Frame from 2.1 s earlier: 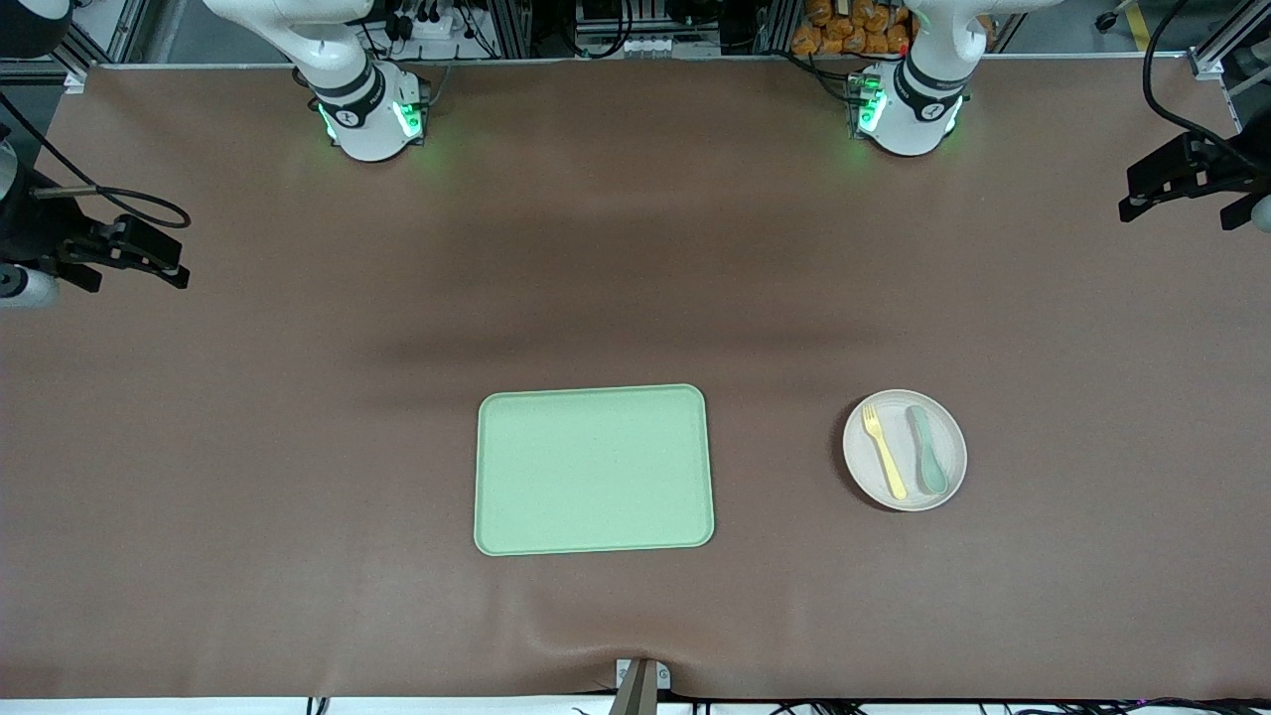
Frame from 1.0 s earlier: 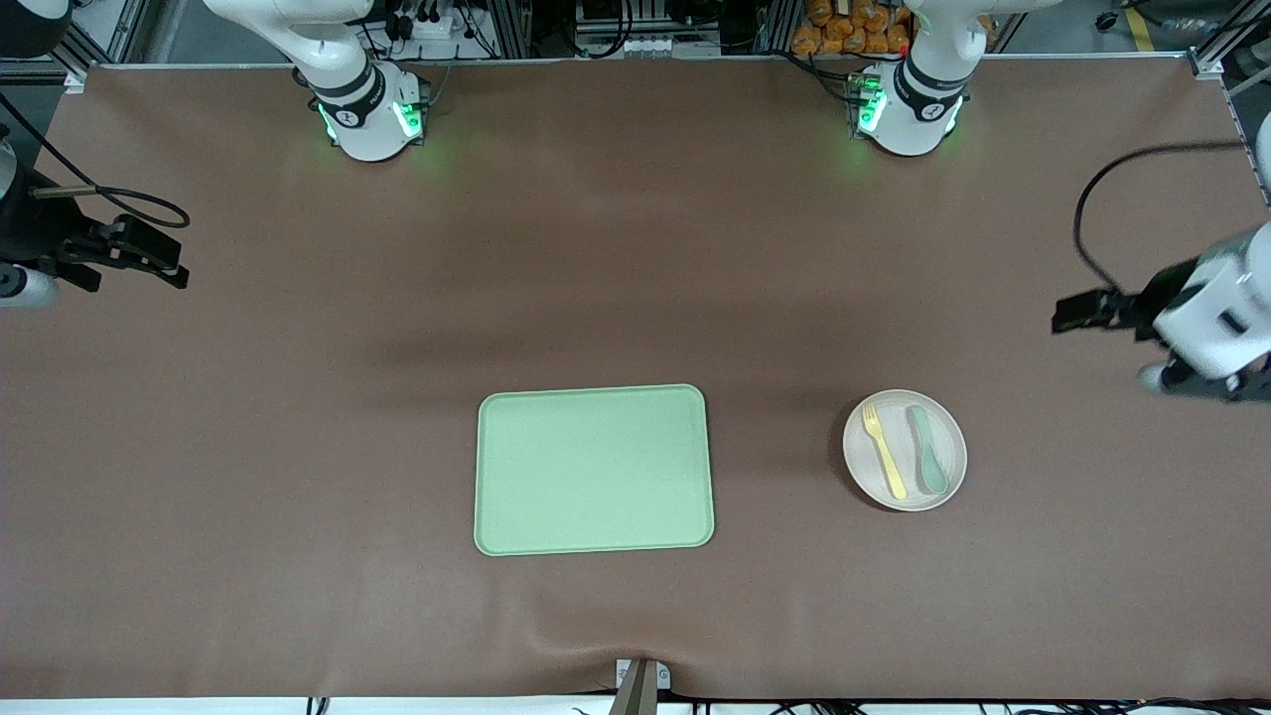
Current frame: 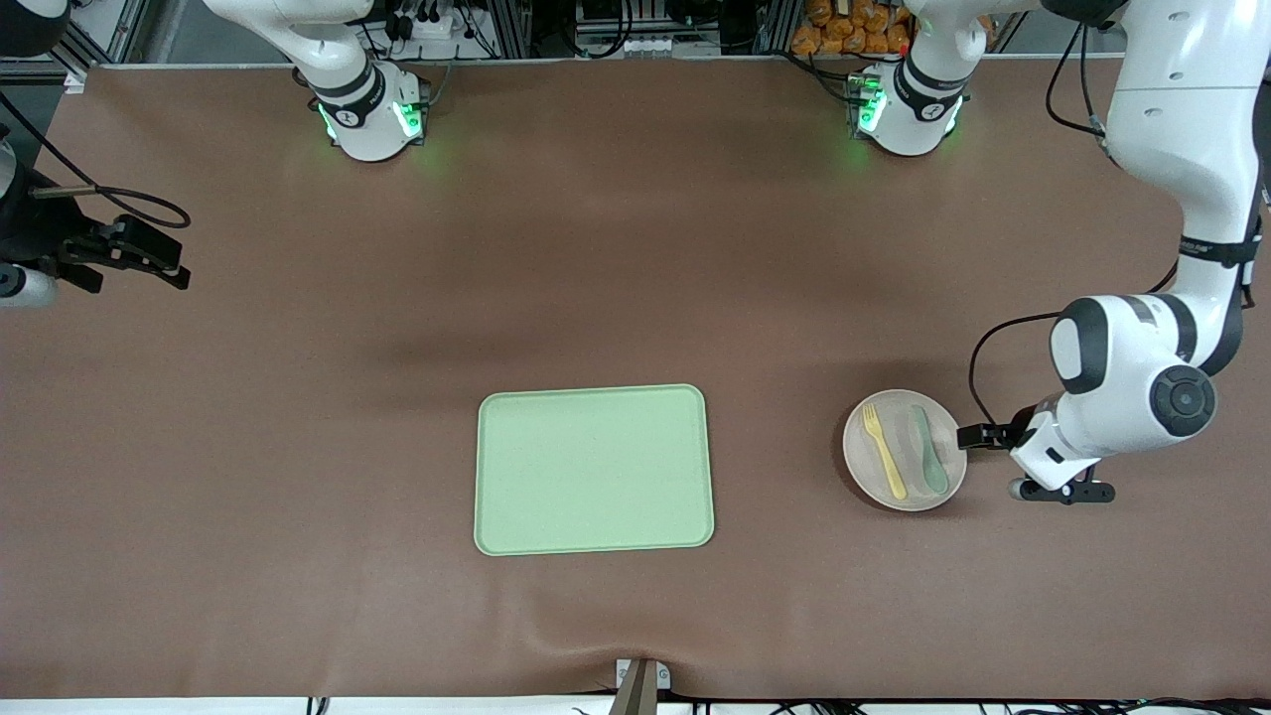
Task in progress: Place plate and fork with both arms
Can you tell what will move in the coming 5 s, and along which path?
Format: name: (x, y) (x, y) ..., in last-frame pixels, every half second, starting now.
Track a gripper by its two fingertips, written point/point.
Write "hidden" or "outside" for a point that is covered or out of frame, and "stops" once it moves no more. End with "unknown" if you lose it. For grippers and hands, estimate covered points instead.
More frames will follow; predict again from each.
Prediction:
beige round plate: (904, 451) (904, 451) (904, 451) (909, 449) (912, 460) (908, 474) (767, 468) (660, 464) (618, 461) stops
yellow fork: (884, 453) (884, 453) (884, 453) (890, 451) (892, 460) (886, 476) (747, 470) (642, 466) (602, 463) stops
green spoon: (925, 449) (925, 449) (926, 449) (933, 449) (938, 458) (935, 472) (797, 467) (689, 463) (645, 459) stops
robot's left gripper: (964, 445)/(1018, 446) (947, 448)/(998, 447) (944, 446)/(993, 444) (954, 447)/(965, 446) (970, 457)/(975, 457) (975, 468)/(979, 467) (851, 463)/(854, 463) (695, 463)/(698, 463) (667, 451)/(670, 451) (665, 460)/(681, 460) (718, 480)/(775, 477)
robot's right gripper: (104, 285)/(184, 282) (99, 286)/(180, 281) (95, 286)/(176, 281) (96, 285)/(176, 281) (96, 285)/(177, 280) (94, 285)/(173, 279) (92, 277)/(171, 270) (90, 279)/(168, 271) (96, 283)/(173, 275) (100, 287)/(176, 279) (165, 316)/(233, 304)

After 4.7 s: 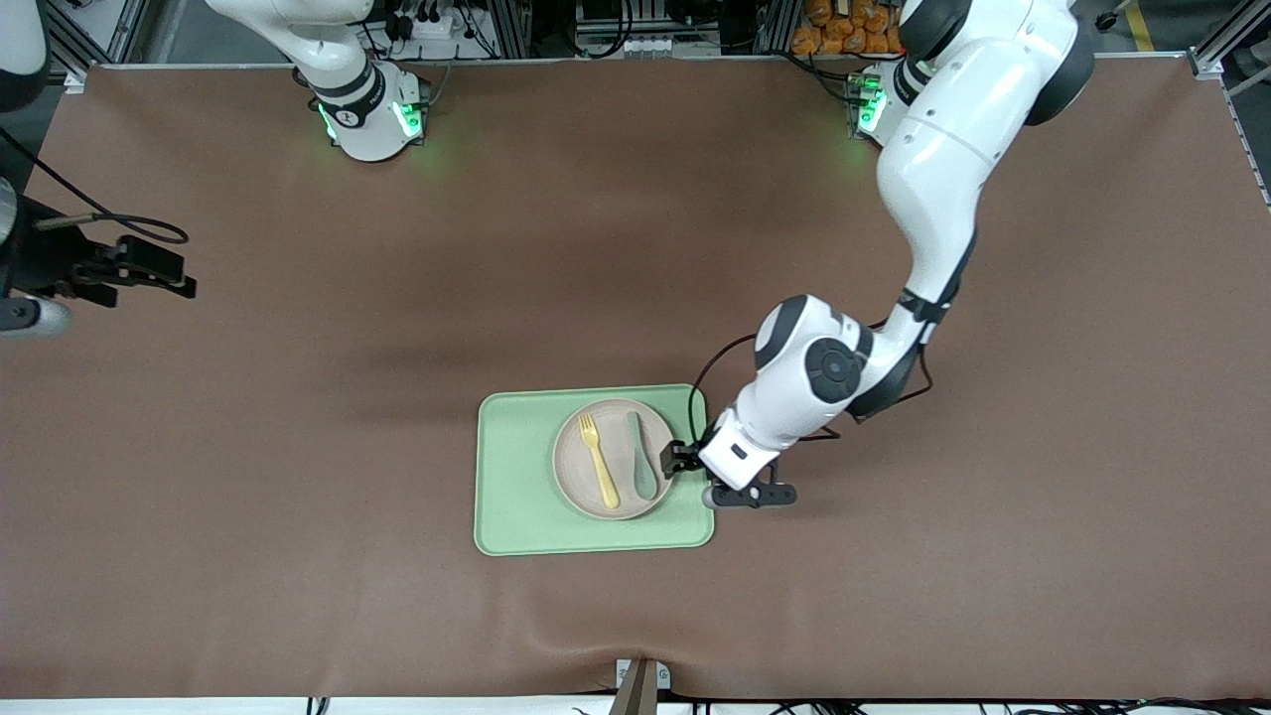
yellow fork: (598, 461) (598, 461) (598, 461) (598, 461) (598, 461) (598, 461) (598, 461) (597, 461) (595, 461) (592, 461) (551, 477)
robot's left gripper: (667, 473)/(702, 473) (825, 469)/(889, 465) (978, 379)/(1056, 381) (1074, 281)/(1162, 287) (1108, 248)/(1199, 257) (1105, 239)/(1196, 249) (1123, 238)/(1216, 246) (1138, 234)/(1233, 240) (1143, 235)/(1238, 240) (1143, 236)/(1237, 240) (1159, 236)/(1253, 238)
robot's right gripper: (117, 297)/(190, 289) (212, 351)/(276, 339) (354, 406)/(418, 393) (471, 476)/(529, 464) (529, 483)/(573, 473) (559, 475)/(596, 466) (572, 471)/(603, 462) (575, 470)/(605, 461) (588, 467)/(596, 464) (584, 465)/(593, 462) (549, 475)/(559, 473)

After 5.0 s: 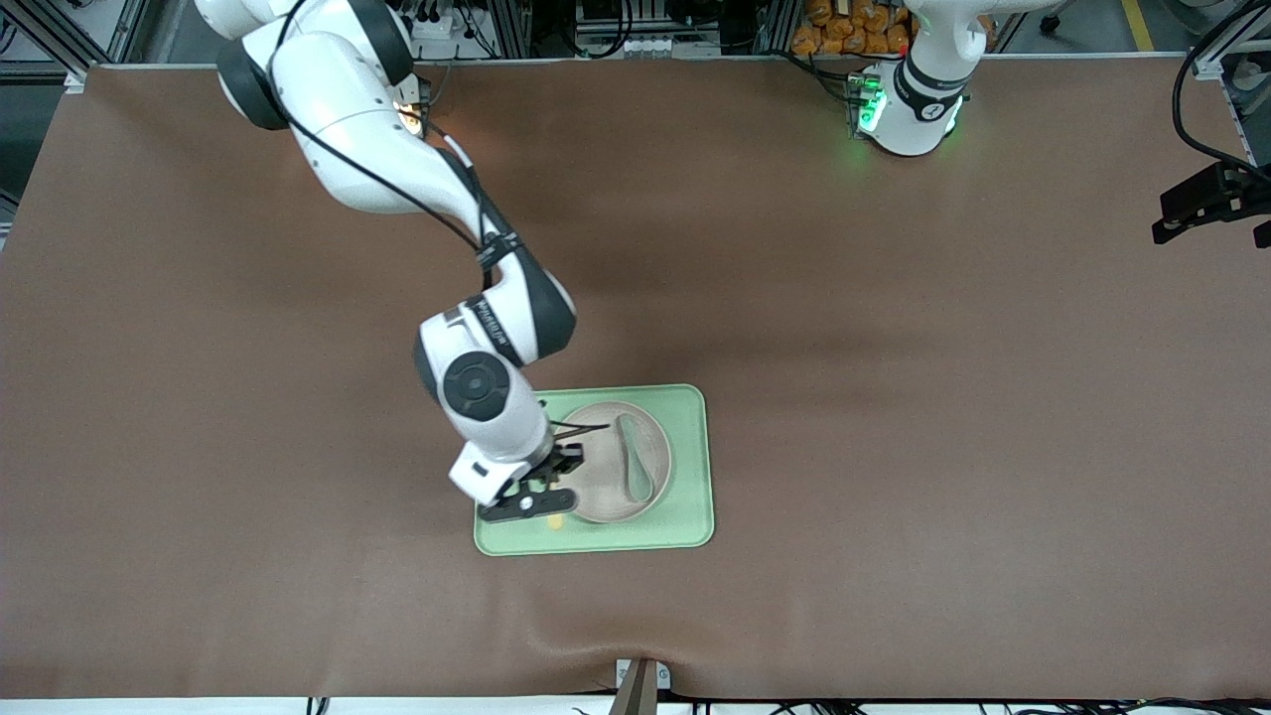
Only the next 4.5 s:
yellow fork: (548, 479) (516, 481) stops
robot's left gripper: (1159, 236)/(1253, 238) (1168, 230)/(1260, 230) (1166, 229)/(1259, 230) (1164, 229)/(1257, 230) (1157, 232)/(1249, 233) (1156, 232)/(1248, 234) (1150, 232)/(1240, 235) (1131, 232)/(1218, 238) (1123, 238)/(1210, 239) (1122, 244)/(1209, 244)
robot's right gripper: (543, 477)/(553, 476) (504, 484)/(513, 483) (510, 483)/(519, 482) (491, 487)/(535, 482) (412, 479)/(471, 482) (324, 423)/(387, 430) (192, 340)/(262, 350) (127, 266)/(201, 272) (105, 261)/(183, 269) (102, 250)/(182, 258)

